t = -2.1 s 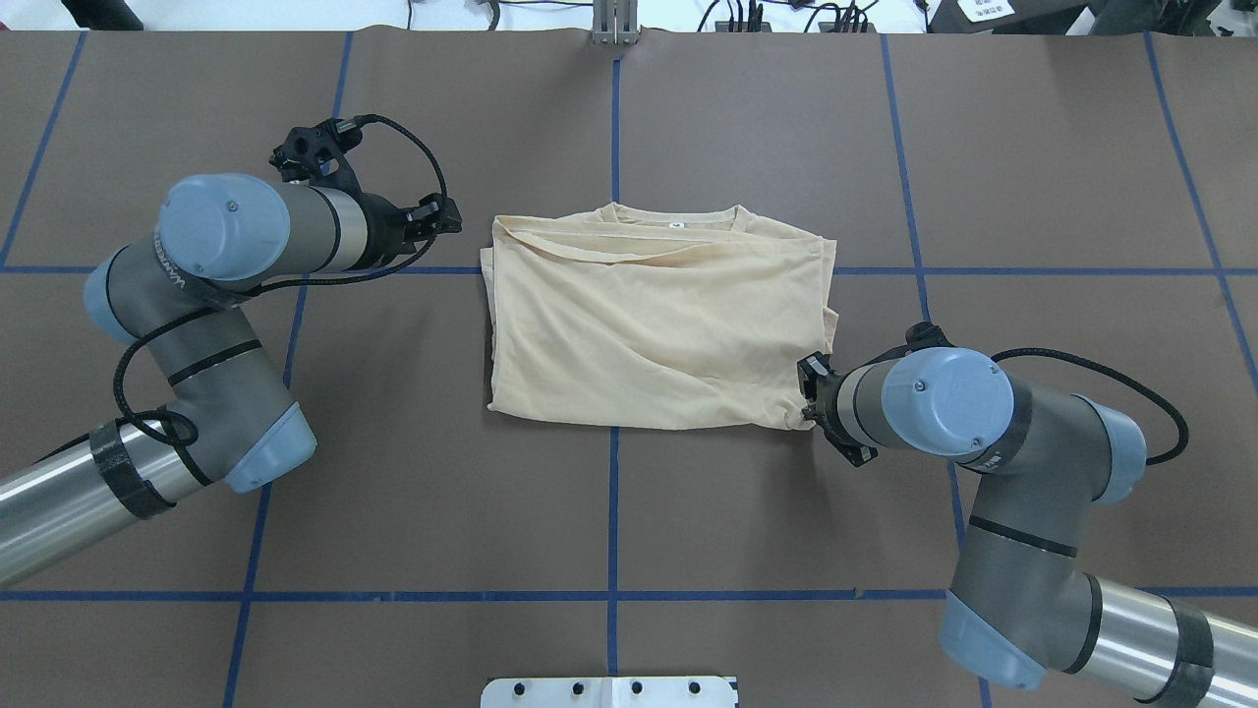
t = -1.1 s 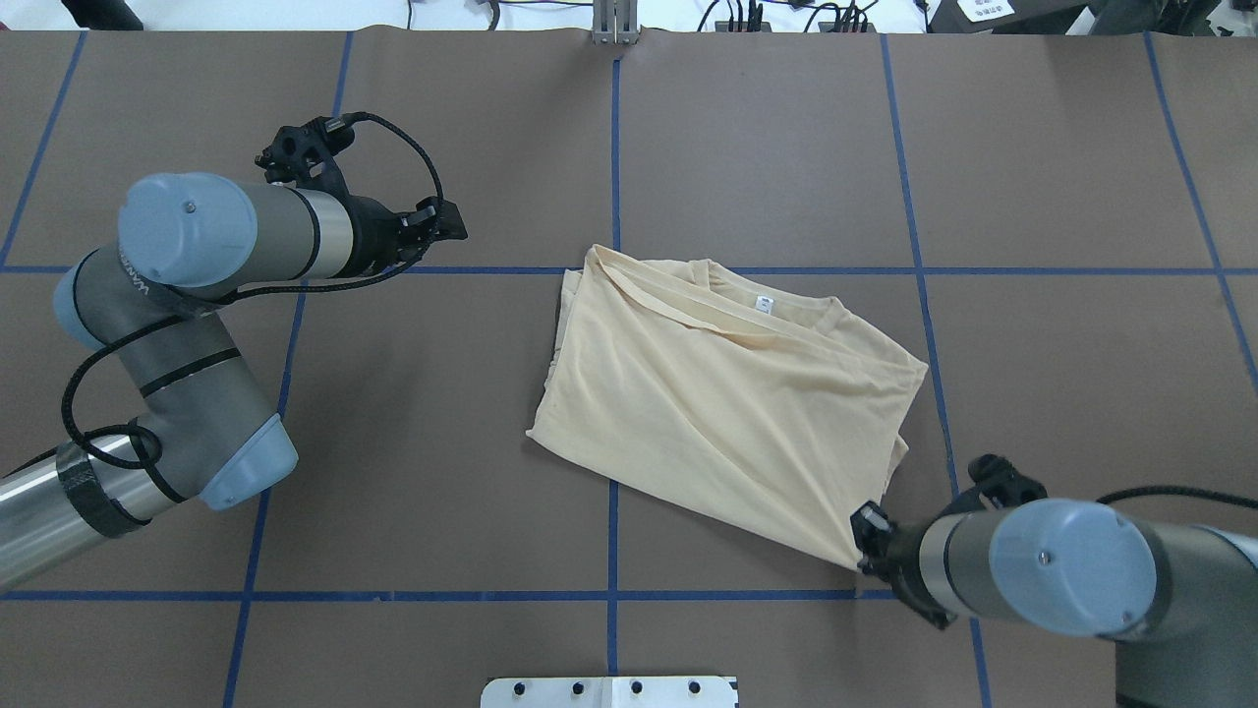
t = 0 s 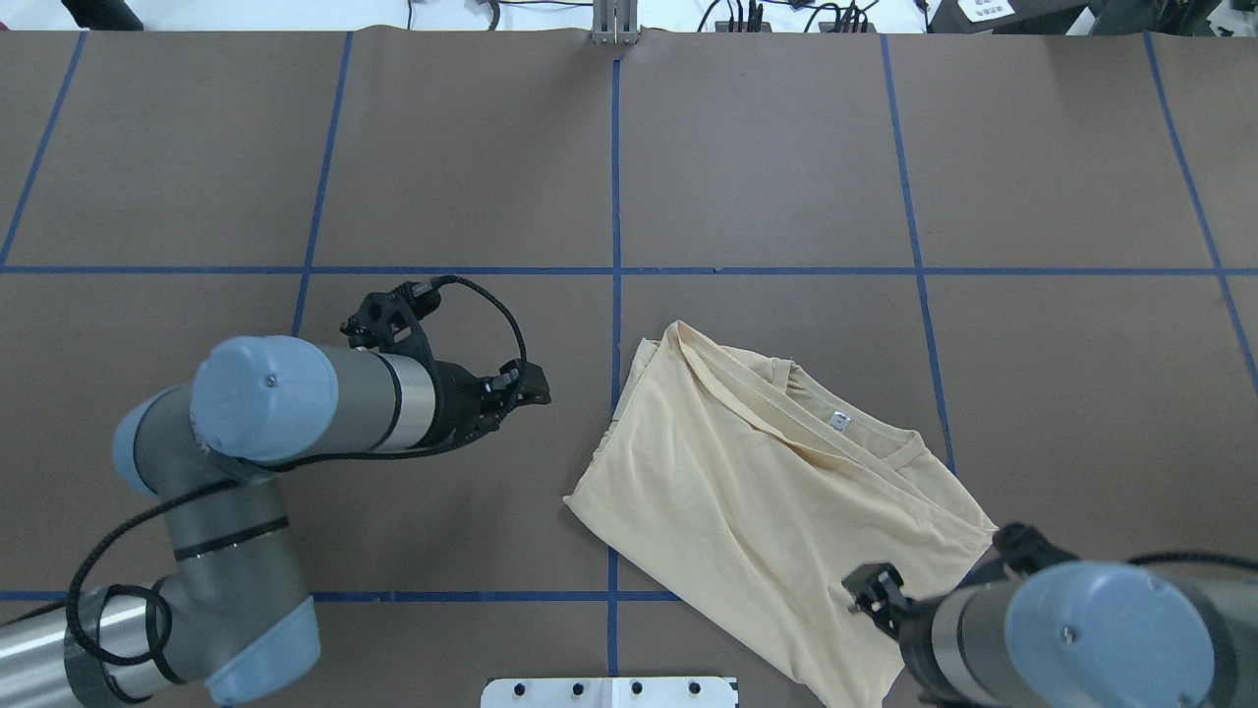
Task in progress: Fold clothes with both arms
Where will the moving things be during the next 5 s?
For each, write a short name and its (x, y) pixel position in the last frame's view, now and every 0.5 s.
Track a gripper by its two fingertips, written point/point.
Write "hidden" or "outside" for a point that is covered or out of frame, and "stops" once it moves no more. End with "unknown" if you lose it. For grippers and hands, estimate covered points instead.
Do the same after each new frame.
cream T-shirt: (782, 505) (782, 505) (782, 505) (782, 505) (779, 503) (715, 456) (646, 395) (635, 385) stops
robot's left gripper: (499, 419)/(547, 395) (536, 501)/(585, 482) (553, 501)/(597, 486) (564, 499)/(593, 490) (574, 467)/(576, 467) (534, 345)/(535, 344) (525, 207)/(528, 206) (482, 202)/(528, 193) (456, 218)/(503, 209) stops
robot's right gripper: (857, 607)/(921, 686) (832, 395)/(890, 466) (842, 359)/(903, 424) (845, 358)/(906, 423) (847, 356)/(908, 422) (849, 349)/(909, 415) (809, 335)/(868, 400) (741, 366)/(799, 430) (698, 449)/(750, 514) (703, 482)/(747, 549) (710, 497)/(749, 556)

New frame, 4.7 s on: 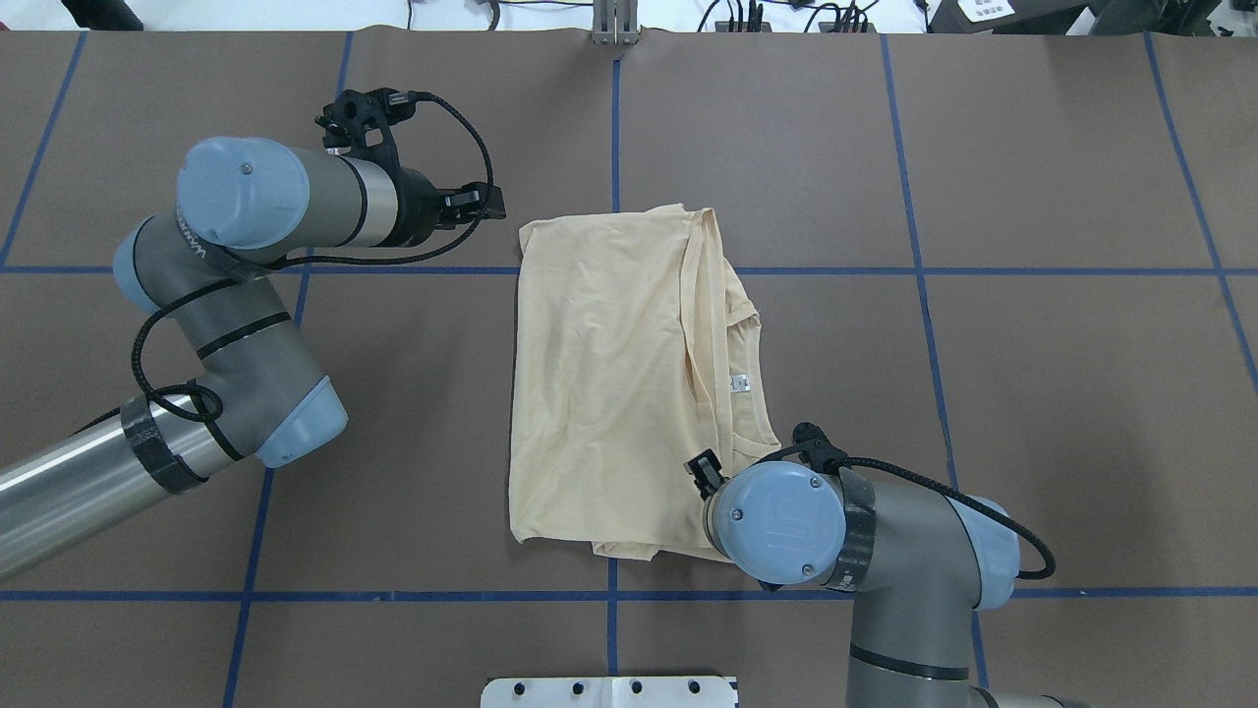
robot's right gripper: (707, 486)/(749, 551) (711, 505)/(748, 561) (718, 517)/(746, 558) (729, 536)/(730, 538) (732, 537)/(733, 538) (742, 546)/(743, 548) (738, 541)/(750, 559) (729, 538)/(763, 586) (731, 537)/(761, 579) (741, 546)/(746, 552) (744, 544)/(744, 544)

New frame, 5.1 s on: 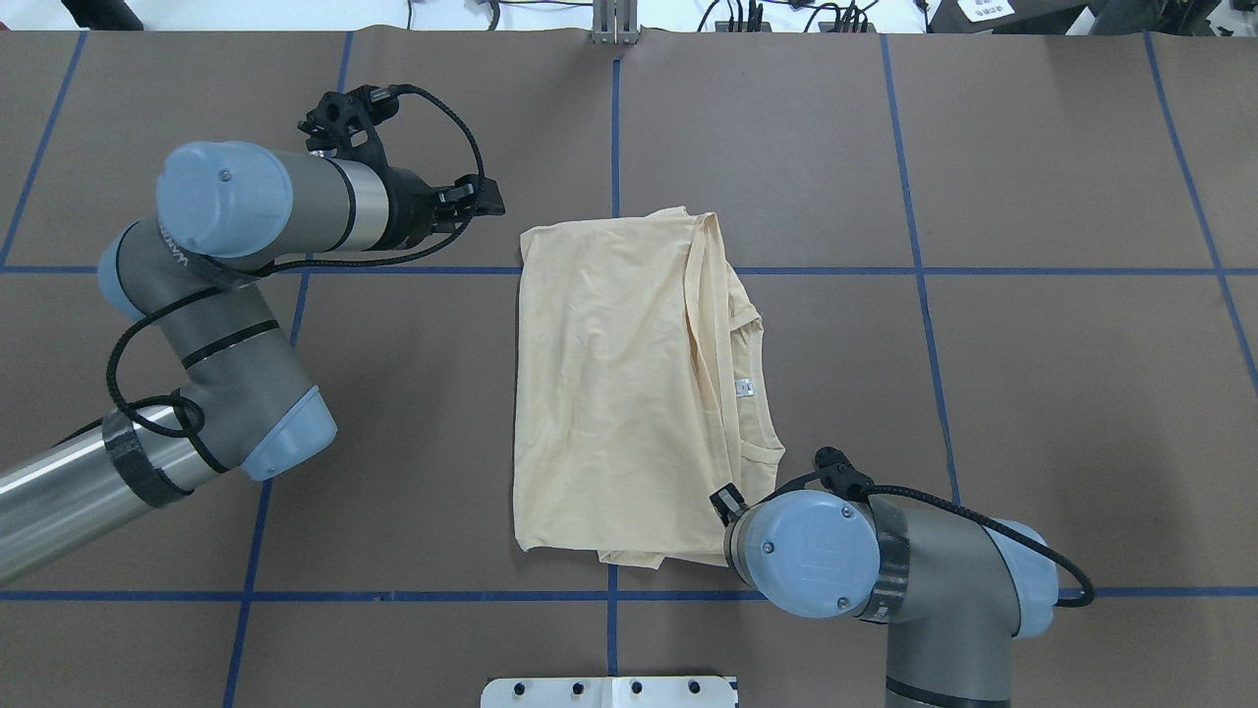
robot's left gripper: (455, 222)/(501, 206) (474, 297)/(519, 272) (487, 368)/(537, 343) stops
robot's right gripper: (745, 544)/(746, 544) (762, 550)/(762, 551) (757, 562)/(758, 564) (742, 537)/(775, 584) (729, 529)/(765, 583) (721, 516)/(751, 566) (726, 509)/(755, 556) (728, 524)/(759, 571) (733, 527)/(759, 567) (741, 538)/(748, 549) (743, 543)/(745, 546)

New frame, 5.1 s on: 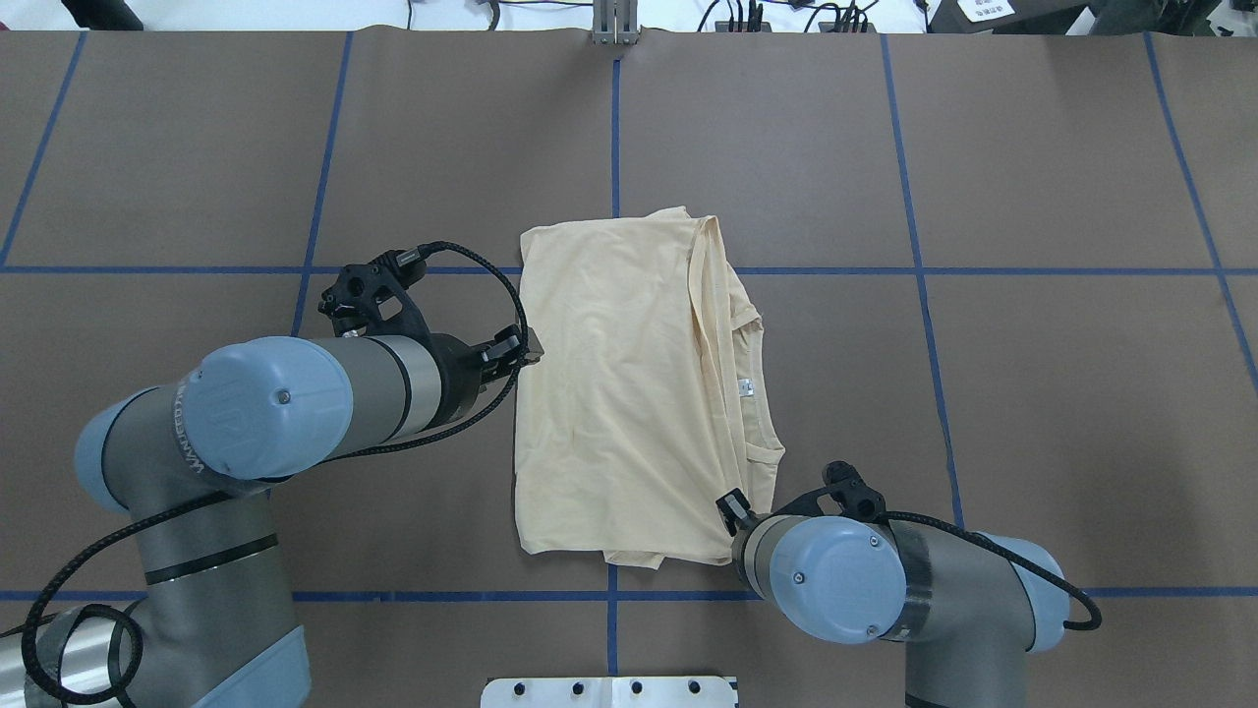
cream T-shirt: (639, 389) (641, 394) (643, 397) (643, 397) (643, 397) (643, 397) (643, 398) (646, 418) (650, 443) (645, 410) (640, 378)
robot's left gripper: (485, 381)/(534, 354) (511, 478)/(555, 447) (502, 533)/(545, 505) (514, 562)/(552, 538) (523, 562)/(557, 541) (526, 558)/(553, 541) (540, 552)/(545, 549) (540, 570)/(540, 569) (527, 542)/(528, 542) (515, 389)/(516, 389) (516, 295)/(517, 295)
robot's right gripper: (744, 543)/(746, 546) (752, 553)/(754, 555) (752, 557)/(753, 560) (752, 557)/(754, 560) (754, 558)/(756, 560) (754, 559)/(756, 561) (754, 559)/(755, 562) (755, 572)/(757, 574) (779, 562)/(781, 565) (759, 399)/(761, 402) (724, 297)/(726, 299)

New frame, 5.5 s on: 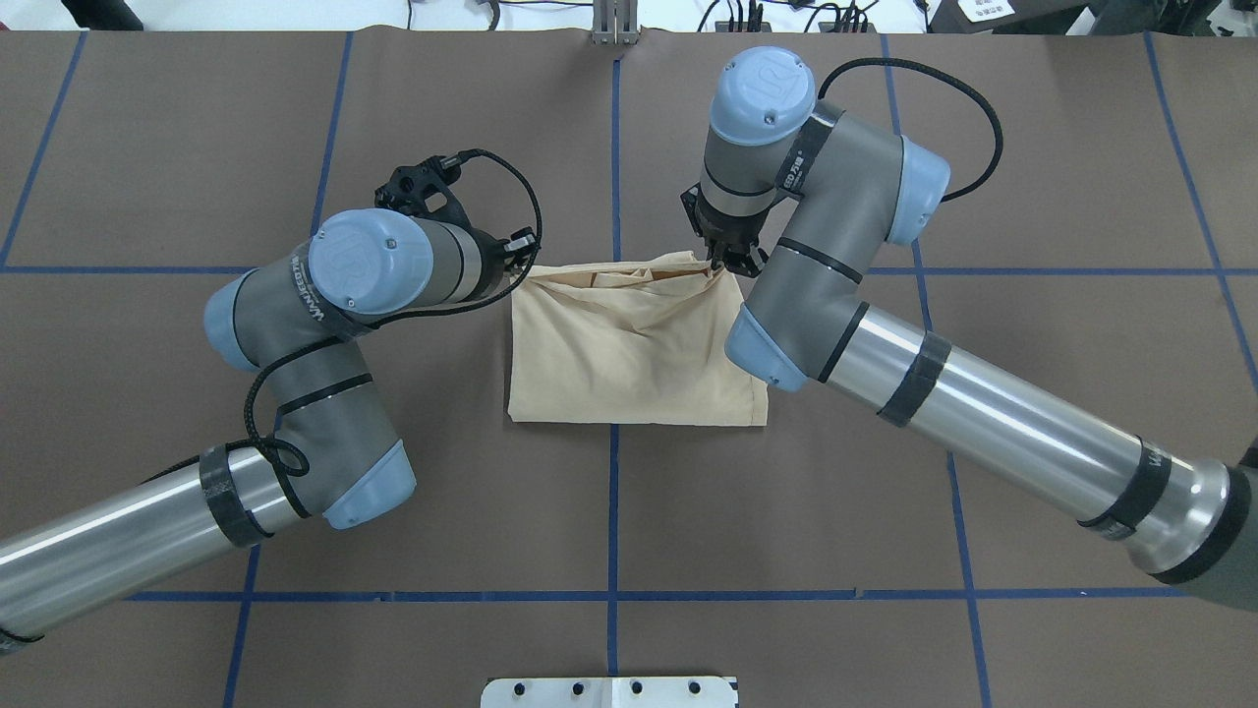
robot's left gripper: (514, 266)/(515, 265) (455, 228)/(506, 206) (381, 207)/(450, 195) (242, 192)/(312, 204) (37, 195)/(106, 232) outside outside outside outside outside outside
robot's right gripper: (716, 261)/(717, 263) (735, 177)/(759, 197) (812, 135)/(871, 173) (955, 134)/(1028, 158) (1120, 156)/(1199, 167) outside outside outside outside outside outside

